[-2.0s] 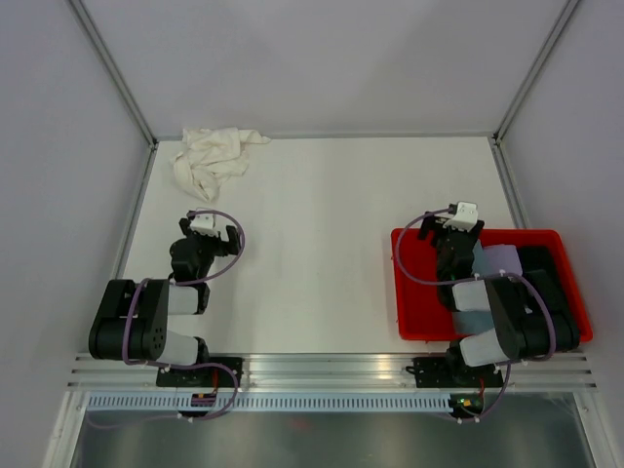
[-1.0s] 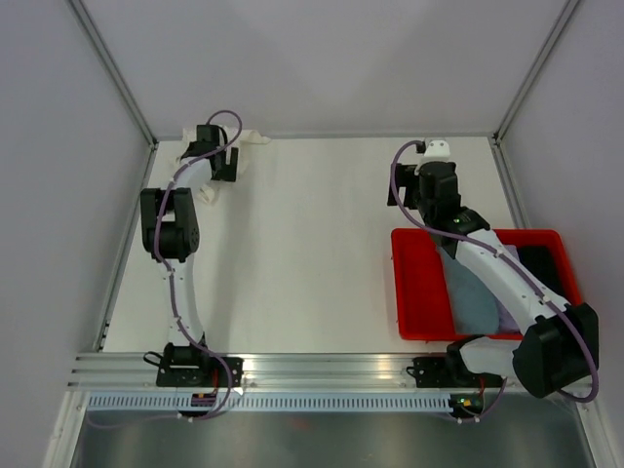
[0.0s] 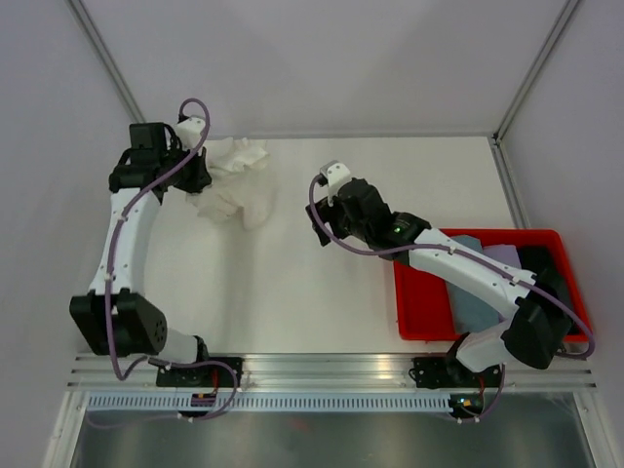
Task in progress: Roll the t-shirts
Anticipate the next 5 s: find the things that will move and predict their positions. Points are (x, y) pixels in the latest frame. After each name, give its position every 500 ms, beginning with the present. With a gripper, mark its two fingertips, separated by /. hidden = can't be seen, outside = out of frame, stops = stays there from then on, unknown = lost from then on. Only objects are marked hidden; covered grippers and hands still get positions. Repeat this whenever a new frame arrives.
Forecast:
white t-shirt: (234, 180) (240, 216) (246, 238) (262, 238) (297, 223) (309, 208) (314, 210) (319, 228) (279, 235) (276, 233) (275, 224)
robot's left gripper: (210, 179)/(210, 179) (221, 193)/(221, 193) (230, 204)/(230, 204) (211, 189)/(236, 202) (234, 269)/(254, 290) (260, 259)/(260, 259) (205, 198)/(205, 198) (191, 212)/(191, 212) (190, 198)/(214, 208) (195, 236)/(217, 248) (205, 243)/(227, 259)
robot's right gripper: (314, 225)/(340, 209) (273, 236)/(296, 210) (266, 240)/(266, 240) (292, 195)/(292, 195) (314, 149)/(314, 149) (325, 139)/(325, 139) (391, 139)/(391, 139) (418, 132)/(418, 132) (327, 154)/(357, 153) (321, 229)/(348, 225) (306, 259)/(327, 257)

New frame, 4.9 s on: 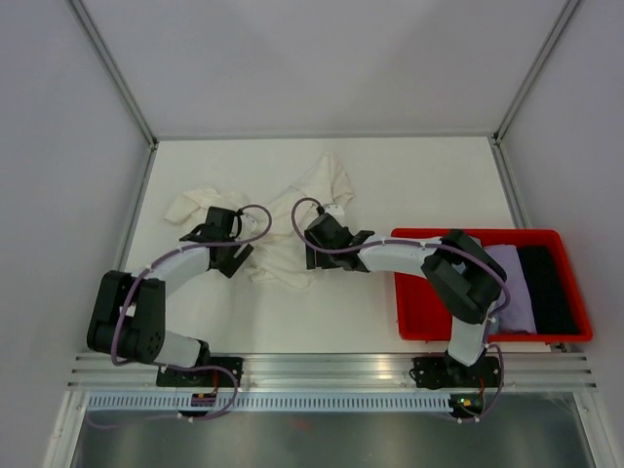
white t-shirt: (275, 224) (275, 224) (280, 240) (263, 254) (261, 257) (264, 254) (264, 254) (265, 253) (271, 241) (274, 199) (255, 132)
robot's left gripper: (206, 250)/(228, 268) (214, 253)/(214, 253) (171, 200)/(171, 200) (174, 151)/(198, 164) (156, 237)/(185, 259) (168, 312)/(184, 338) (166, 322)/(174, 332) (175, 303)/(181, 310) (166, 259)/(166, 259) (96, 167)/(96, 167) (92, 80)/(92, 80)
robot's right gripper: (310, 261)/(332, 258) (321, 254)/(321, 254) (337, 220)/(337, 220) (330, 205)/(330, 205) (336, 208)/(336, 208) (332, 215)/(332, 215) (333, 215)/(333, 215) (333, 215)/(333, 215) (343, 209)/(343, 209) (387, 159)/(387, 159) (369, 57)/(369, 57)

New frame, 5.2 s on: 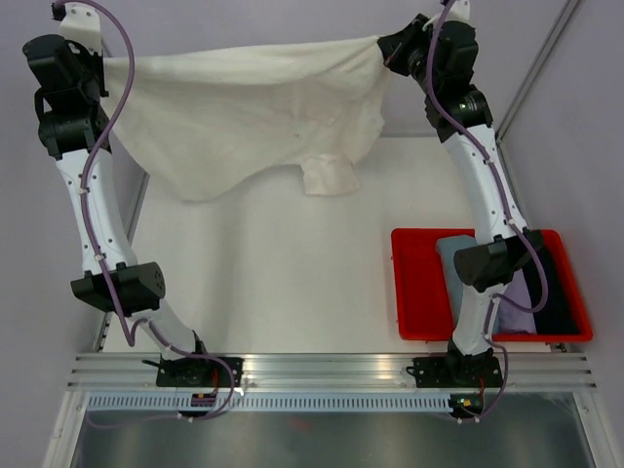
white t-shirt: (250, 111) (279, 141) (271, 202) (263, 214) (257, 210) (256, 210) (259, 212) (268, 226) (272, 233) (270, 223) (270, 216)
robot's left gripper: (81, 65)/(81, 65) (105, 115)/(105, 115) (145, 219)/(145, 219) (143, 260)/(143, 260) (144, 250)/(144, 250) (147, 252)/(147, 252) (147, 254)/(147, 254) (147, 264)/(147, 264) (150, 260)/(150, 260) (151, 248)/(151, 248) (149, 246)/(151, 247)
robot's right gripper: (381, 39)/(381, 39) (377, 128)/(377, 128) (362, 232)/(362, 232) (357, 233)/(357, 233) (320, 177)/(340, 179) (337, 246)/(356, 247) (345, 250)/(345, 250) (358, 296)/(358, 296) (346, 273)/(346, 273) (357, 225)/(357, 225) (355, 219)/(355, 219)

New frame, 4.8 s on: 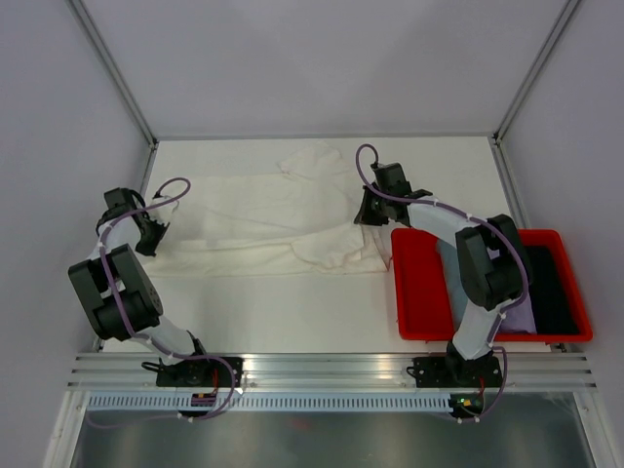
robot's left gripper: (153, 251)/(153, 251) (129, 234)/(136, 236) (126, 234)/(140, 238) (148, 261)/(161, 264) (146, 259)/(159, 262) (145, 257)/(158, 260) (145, 257)/(157, 260) (145, 257)/(157, 260) (147, 258)/(159, 261) (176, 241)/(189, 248) (264, 235)/(273, 245)
robot's right gripper: (356, 221)/(356, 221) (352, 218)/(352, 218) (357, 208)/(369, 208) (307, 248)/(320, 243) (307, 253)/(312, 250) (304, 251)/(308, 248) (300, 249)/(300, 249) (301, 238)/(301, 238) (291, 244)/(310, 234) (347, 245)/(355, 244) (345, 245)/(352, 246)

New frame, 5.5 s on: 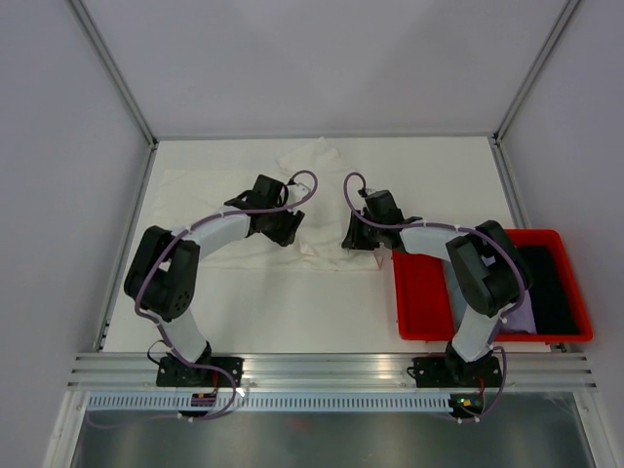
robot's left gripper: (283, 233)/(294, 240) (290, 234)/(300, 240) (293, 236)/(298, 239) (297, 238)/(297, 238) (290, 240)/(290, 240) (287, 252)/(287, 252) (279, 240)/(286, 246) (286, 243)/(292, 248) (288, 236)/(296, 243) (269, 228)/(281, 237) (164, 245)/(183, 248)
robot's right gripper: (343, 245)/(349, 245) (345, 245)/(346, 245) (346, 245)/(346, 245) (346, 237)/(346, 237) (353, 246)/(353, 246) (353, 251)/(353, 251) (354, 241)/(356, 241) (338, 231)/(338, 231) (343, 221)/(343, 221) (356, 222)/(356, 222) (364, 250)/(370, 249)

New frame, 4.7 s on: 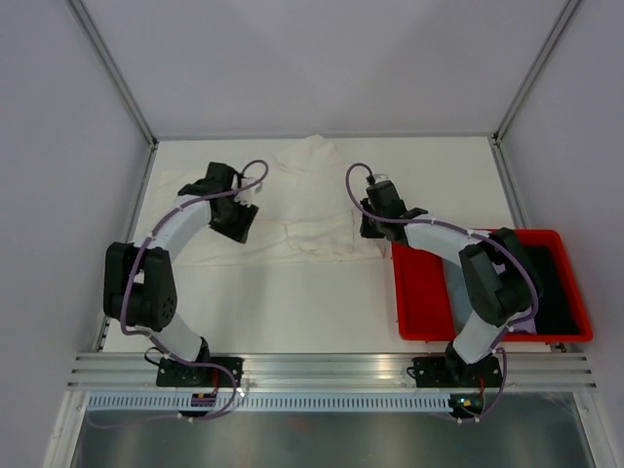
white t-shirt: (269, 210) (269, 210) (269, 210) (268, 210) (266, 223) (261, 240) (261, 256) stops
robot's left gripper: (233, 233)/(247, 240) (146, 246)/(166, 247) (131, 260)/(151, 259) (148, 258)/(148, 258) (142, 273)/(142, 273) (125, 282)/(125, 282) (113, 282)/(137, 284) (144, 202)/(167, 207) (147, 199)/(169, 202) (147, 203)/(165, 205) (158, 210)/(175, 210)
robot's right gripper: (361, 230)/(363, 230) (365, 249)/(374, 249) (368, 245)/(379, 244) (370, 244)/(372, 244) (373, 262)/(373, 262) (367, 283)/(367, 283) (362, 303)/(377, 299) (334, 194)/(351, 191) (339, 187)/(354, 186) (330, 188)/(343, 188) (331, 191)/(340, 191)

